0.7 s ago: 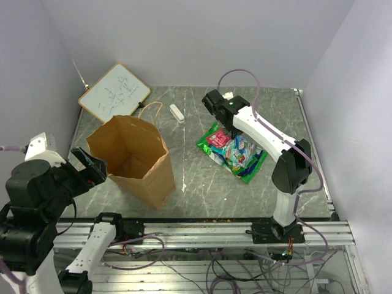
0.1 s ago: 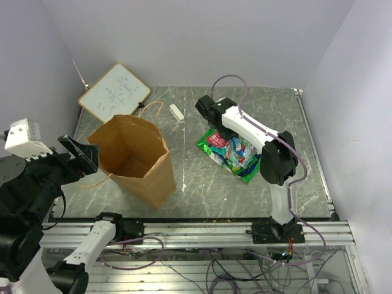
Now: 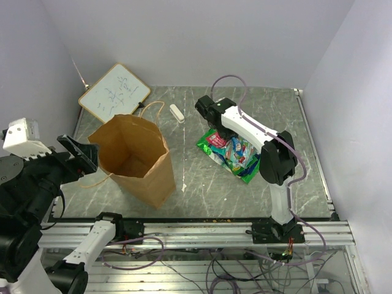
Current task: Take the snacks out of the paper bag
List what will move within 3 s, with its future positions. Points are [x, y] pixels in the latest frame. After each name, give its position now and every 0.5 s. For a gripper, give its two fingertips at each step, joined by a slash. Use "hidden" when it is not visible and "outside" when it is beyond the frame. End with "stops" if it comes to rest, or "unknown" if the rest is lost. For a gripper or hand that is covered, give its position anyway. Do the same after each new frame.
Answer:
red snack packet: [217, 139] [209, 137] [201, 136] [192, 133] stops
robot's left gripper: [70, 151]/[97, 143] [70, 148]/[96, 141] [73, 147]/[99, 140] [76, 147]/[101, 140] [81, 144]/[105, 136] [102, 115]/[124, 104] [76, 93]/[100, 85]
robot's right gripper: [235, 137]/[237, 136] [233, 137]/[235, 136] [230, 137]/[237, 134] [221, 137]/[237, 130] [205, 120]/[228, 113] [216, 103]/[243, 98] [257, 94]/[285, 94]

